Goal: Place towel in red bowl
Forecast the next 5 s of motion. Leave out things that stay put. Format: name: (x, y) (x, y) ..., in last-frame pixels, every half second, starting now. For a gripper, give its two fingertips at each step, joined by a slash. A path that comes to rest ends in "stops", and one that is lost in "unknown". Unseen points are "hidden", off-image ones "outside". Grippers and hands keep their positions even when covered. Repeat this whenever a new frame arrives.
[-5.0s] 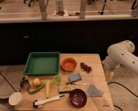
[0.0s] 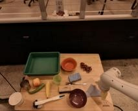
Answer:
blue-gray towel: (94, 92) (94, 92) (93, 91) (93, 91) (93, 91) (93, 91) (92, 91) (92, 91) stops
robot's right gripper: (103, 99)/(97, 84) (103, 99)/(96, 84) (103, 99)/(96, 84) (102, 99)/(95, 85) (102, 99)/(95, 85) (103, 99)/(95, 85) (103, 99)/(95, 85) (103, 99)/(94, 85) (103, 99)/(94, 86) (101, 98)/(95, 87) (101, 96)/(95, 88)

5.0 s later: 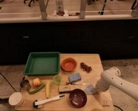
blue-gray towel: (91, 90) (91, 90) (92, 91) (92, 91) (92, 91) (93, 91) (93, 92) (93, 92) (93, 92) stops
robot's right gripper: (101, 96)/(95, 88) (100, 94)/(98, 90) (101, 91)/(98, 87) (103, 92)/(97, 84) (101, 91)/(96, 85) (103, 96)/(94, 85) (105, 98)/(93, 84) (104, 98)/(93, 85) stops

